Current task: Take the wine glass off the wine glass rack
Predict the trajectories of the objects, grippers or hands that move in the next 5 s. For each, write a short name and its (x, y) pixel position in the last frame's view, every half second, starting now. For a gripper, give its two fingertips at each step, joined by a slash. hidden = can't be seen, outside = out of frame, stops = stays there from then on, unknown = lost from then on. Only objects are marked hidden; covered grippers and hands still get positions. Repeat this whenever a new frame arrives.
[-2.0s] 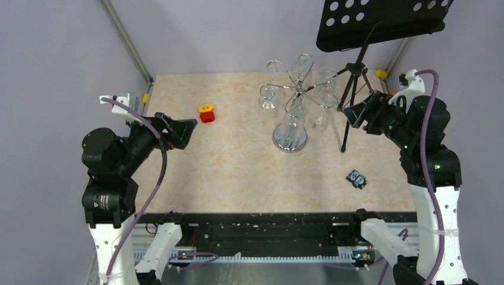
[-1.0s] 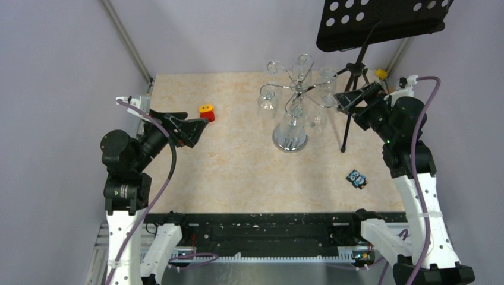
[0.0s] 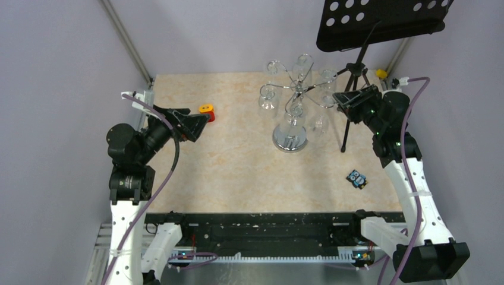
tall clear wine glass: (322, 115) (326, 116) (324, 117) (323, 115) (328, 114) (333, 114) (343, 134) (319, 152) (303, 154) (285, 154) (279, 150)
robot's left gripper: (191, 108)/(209, 113) (191, 108)/(209, 112) (191, 108)/(209, 112) (191, 108)/(209, 112) (190, 109)/(208, 113) (190, 110)/(209, 114) (205, 112)/(219, 123) (258, 135)/(263, 158) (288, 136)/(288, 164) (300, 141)/(299, 153) (298, 142)/(298, 143)
robot's right gripper: (335, 94)/(337, 98) (336, 95)/(336, 95) (337, 97)/(337, 97) (330, 93)/(330, 93) (332, 88)/(332, 88) (345, 90)/(345, 90) (358, 105)/(358, 105) (335, 132)/(335, 132) (324, 127)/(324, 127) (298, 128)/(298, 128) (297, 125)/(297, 125)

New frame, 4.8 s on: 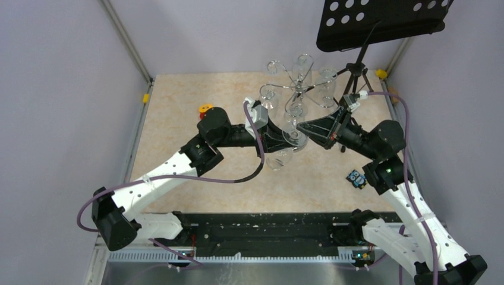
tall clear wine glass: (282, 154) (273, 141) (258, 113) (245, 108) (233, 104) (223, 98) (220, 95) (220, 119) (230, 140) stops
robot's left gripper: (298, 143)/(298, 143) (287, 125)/(287, 125) (250, 85)/(250, 85) (226, 85)/(226, 85) (208, 86)/(208, 86) (200, 93)/(206, 99) (188, 114)/(204, 117) (155, 125)/(175, 116) (148, 131)/(168, 121) stops
robot's right gripper: (297, 126)/(297, 126) (306, 118)/(300, 127) (300, 128)/(293, 134) (271, 119)/(265, 121) (254, 108)/(251, 109) (244, 101)/(244, 101) (229, 100)/(229, 100) (218, 130)/(218, 130) (227, 145)/(228, 144) (229, 146)/(230, 146) (230, 146)/(232, 144)

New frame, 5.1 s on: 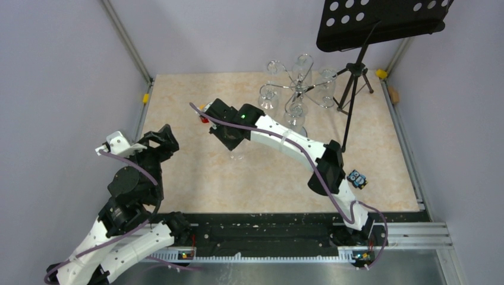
robot's left gripper: (149, 134)/(168, 124) (150, 133)/(171, 123) (162, 129)/(186, 123) (219, 120)/(242, 123) (270, 110)/(286, 109) (273, 105)/(286, 105) (262, 103)/(276, 103) (256, 104)/(270, 105) (254, 105)/(268, 105) stops
robot's right gripper: (230, 146)/(232, 144) (222, 139)/(228, 133) (225, 121)/(233, 114) (268, 106)/(282, 100) (305, 103)/(323, 102) (313, 102)/(326, 107) (303, 106)/(309, 112) (302, 108)/(304, 112) stops

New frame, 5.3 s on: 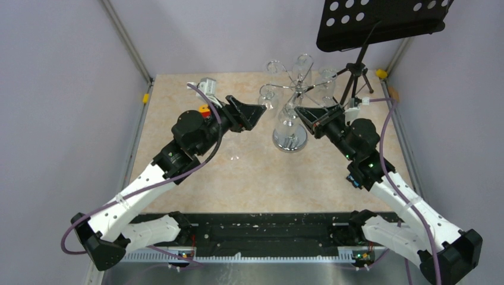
ribbed clear wine glass: (287, 121) (286, 116) (290, 113) (295, 115) (297, 122) (299, 128) (295, 125) (288, 118) (285, 121) (279, 118) (242, 108)
robot's left gripper: (251, 106)/(265, 106) (249, 107)/(263, 107) (248, 107)/(262, 107) (245, 108)/(261, 108) (243, 111)/(261, 112) (260, 124)/(272, 126) (273, 126)/(273, 125) (278, 124)/(272, 123) (273, 126)/(272, 126) (271, 124)/(271, 124) (241, 100)/(242, 100)
robot's right gripper: (297, 108)/(297, 108) (294, 101)/(294, 101) (298, 95)/(298, 96) (309, 99)/(309, 99) (320, 107)/(320, 107) (312, 121)/(312, 121) (308, 110)/(308, 110) (310, 108)/(310, 108) (310, 109)/(310, 110) (309, 106)/(300, 111) (302, 108)/(297, 116)

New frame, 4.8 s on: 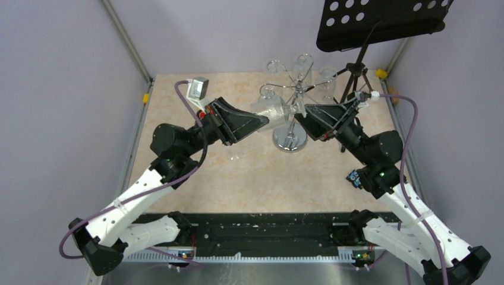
ribbed clear wine glass: (275, 112) (202, 103) hidden (207, 145) (207, 148) stops
robot's left gripper: (267, 117)/(267, 117) (214, 100)/(215, 100) (192, 121)/(192, 121) (211, 136)/(211, 135) (213, 145)/(213, 145) (211, 146)/(214, 146) (202, 127)/(215, 124) (225, 94)/(234, 89) (258, 94)/(264, 91) (258, 91)/(263, 87) (264, 92)/(267, 89)
robot's right gripper: (305, 105)/(296, 113) (306, 107)/(303, 115) (323, 106)/(324, 112) (325, 110)/(328, 116) (326, 110)/(330, 116) (326, 110)/(330, 116) (325, 111)/(329, 117) (321, 111)/(325, 116) stops

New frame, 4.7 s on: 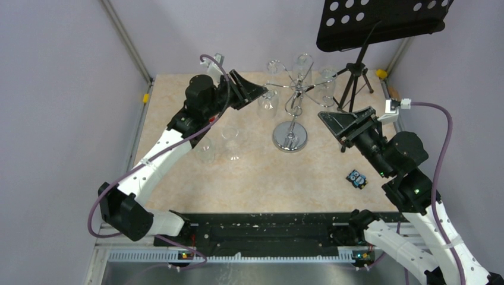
clear wine glass: (268, 102) (267, 103) (266, 104) (266, 100) (265, 98) (270, 95) (275, 95) (279, 100) (280, 104) (278, 108) (273, 116)
robot's left gripper: (262, 92)/(267, 88) (267, 92)/(270, 90) (266, 92)/(267, 90) (267, 90)/(267, 90) (261, 86)/(261, 86) (264, 81)/(264, 81) (273, 84)/(273, 84) (277, 92)/(277, 92) (280, 96)/(280, 96) (276, 103)/(276, 103) (263, 114)/(263, 114)
robot's right gripper: (320, 112)/(323, 117) (323, 113)/(325, 118) (323, 113)/(326, 118) (330, 111)/(334, 116) (330, 111)/(335, 117) (333, 112)/(337, 118) (333, 112)/(338, 118) (332, 112)/(337, 118) (331, 111)/(337, 117) (326, 112)/(333, 118) (316, 119)/(318, 121)

